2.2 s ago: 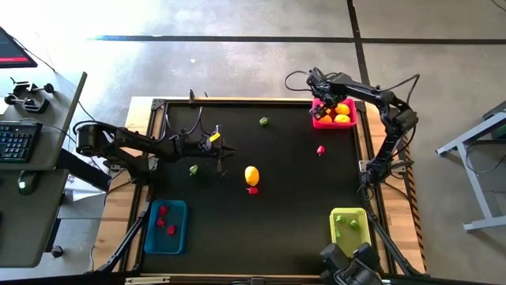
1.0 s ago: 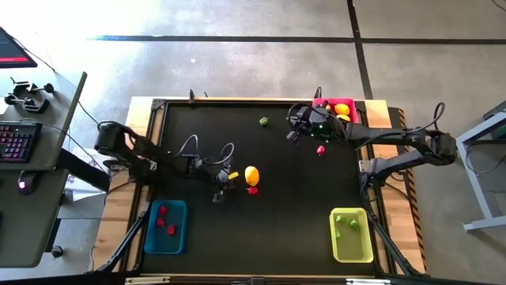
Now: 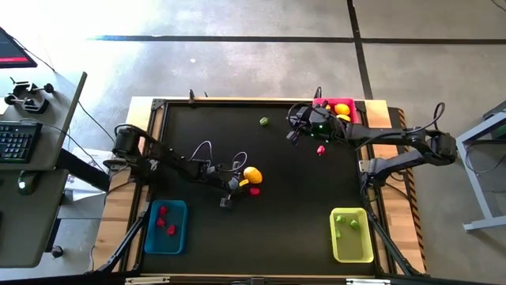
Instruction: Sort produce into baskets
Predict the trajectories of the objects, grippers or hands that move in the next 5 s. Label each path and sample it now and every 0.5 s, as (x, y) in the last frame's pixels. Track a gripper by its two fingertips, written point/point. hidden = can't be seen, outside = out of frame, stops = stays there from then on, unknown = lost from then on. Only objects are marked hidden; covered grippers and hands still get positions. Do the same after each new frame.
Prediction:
red strawberry: (254, 191) (237, 194) (202, 211) (168, 219) stops
small green vegetable: hidden hidden (194, 169) (194, 169) (194, 169) (194, 169) hidden hidden (202, 165) stops
left gripper: (251, 188)/(250, 192) (236, 191)/(233, 195) (202, 208)/(198, 212) (170, 218)/(165, 217) (173, 216)/(162, 215) (182, 208)/(172, 209) (211, 168)/(204, 177) (204, 162)/(199, 173) (204, 160)/(200, 171) (205, 161)/(203, 170) (205, 163)/(204, 168)

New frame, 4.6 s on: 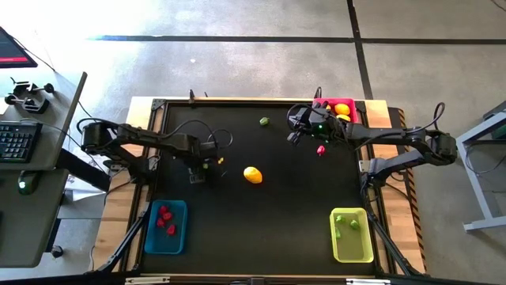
small green vegetable: (204, 165) (205, 165) (216, 163) (248, 162) (256, 163) (257, 161) (258, 161) (259, 160) (266, 161) hidden hidden
left gripper: (205, 162)/(203, 169) (206, 163)/(205, 168) (216, 161)/(215, 166) (248, 159)/(246, 164) (255, 160)/(254, 165) (256, 159)/(255, 164) (256, 158)/(255, 163) (255, 156)/(254, 165) (251, 153)/(249, 165) stops
right gripper: (297, 137)/(304, 124) (297, 137)/(304, 125) (289, 144)/(294, 132) (265, 162)/(266, 155) (260, 165)/(260, 156) (259, 168)/(259, 158) (258, 166)/(258, 158) (260, 163)/(260, 158) (286, 171)/(286, 166) (324, 196)/(324, 191) (344, 223)/(341, 219)

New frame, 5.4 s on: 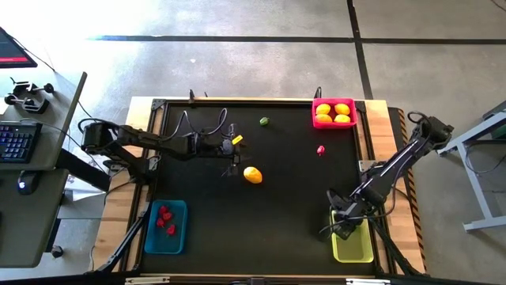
yellow-orange lemon: (253, 175) (253, 175) (253, 175) (253, 175) (253, 175) (253, 174) (268, 159) (308, 125) hidden hidden hidden
left gripper: (248, 146)/(247, 158) (247, 146)/(246, 158) (241, 160)/(238, 166) (238, 165)/(234, 170) stops
right gripper: (346, 230)/(342, 226) (349, 230)/(339, 223) (323, 200)/(319, 190) (287, 186)/(287, 176) (260, 184)/(264, 168) (254, 182)/(258, 166) (267, 167)/(272, 153) (305, 130)/(313, 119) (324, 115)/(334, 107) (327, 115)/(339, 108) (327, 114)/(339, 108)

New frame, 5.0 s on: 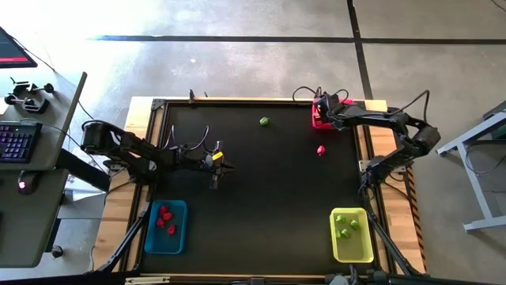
red strawberry: (320, 150) (320, 150) (320, 150) (320, 150) hidden hidden hidden hidden (280, 166) (268, 174) (264, 179)
left gripper: (236, 167)/(232, 170) (236, 167)/(232, 170) (236, 167)/(232, 170) (236, 167)/(232, 170) (236, 167)/(232, 170) (236, 167)/(232, 170) (236, 167)/(232, 170) (236, 167)/(232, 170) (237, 172)/(233, 175) (245, 170)/(243, 178) (252, 170)/(251, 179)
right gripper: (327, 114)/(339, 108) (327, 113)/(339, 108) (326, 114)/(340, 107) (324, 119)/(338, 111) (318, 142)/(327, 132) (315, 157)/(319, 145) (316, 156)/(319, 148) (316, 155)/(318, 150) (290, 166)/(290, 161) (272, 176)/(272, 173) (268, 182)/(268, 180)

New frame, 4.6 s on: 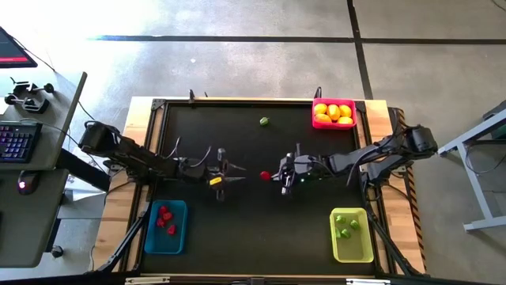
red strawberry: (266, 176) (263, 180) (263, 181) (263, 182) (263, 184) (239, 189) (219, 197) (201, 207) (183, 218) (175, 223) (176, 224)
left gripper: (247, 169)/(246, 178) (253, 170)/(252, 179) (257, 174)/(255, 182) (262, 177)/(259, 185) (263, 181)/(261, 187) (240, 186)/(237, 192) (221, 194)/(217, 199) (204, 205)/(198, 208) (187, 215)/(180, 217) (185, 216)/(174, 217) (205, 196)/(196, 200)
right gripper: (270, 178)/(270, 176) (267, 183)/(267, 180) (267, 184)/(267, 181) (267, 185)/(267, 182) (268, 187)/(268, 184) (266, 184)/(267, 175) (265, 183)/(267, 172) (266, 183)/(267, 172) (266, 184)/(267, 172) (266, 179)/(268, 168) (268, 165)/(270, 157)

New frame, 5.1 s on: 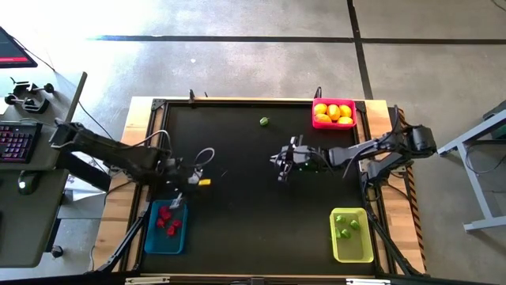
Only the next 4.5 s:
left gripper: (210, 191)/(202, 196) (221, 176)/(218, 179) (218, 171)/(215, 174) (214, 158)/(212, 161) (214, 149)/(213, 153) stops
right gripper: (269, 162)/(270, 154) (268, 146)/(272, 138) (264, 133)/(270, 122) (263, 128)/(270, 117) (262, 127)/(269, 116) (261, 126)/(269, 116) (261, 125)/(268, 116) (261, 123)/(266, 116) (260, 124)/(265, 118) (268, 147)/(271, 140)

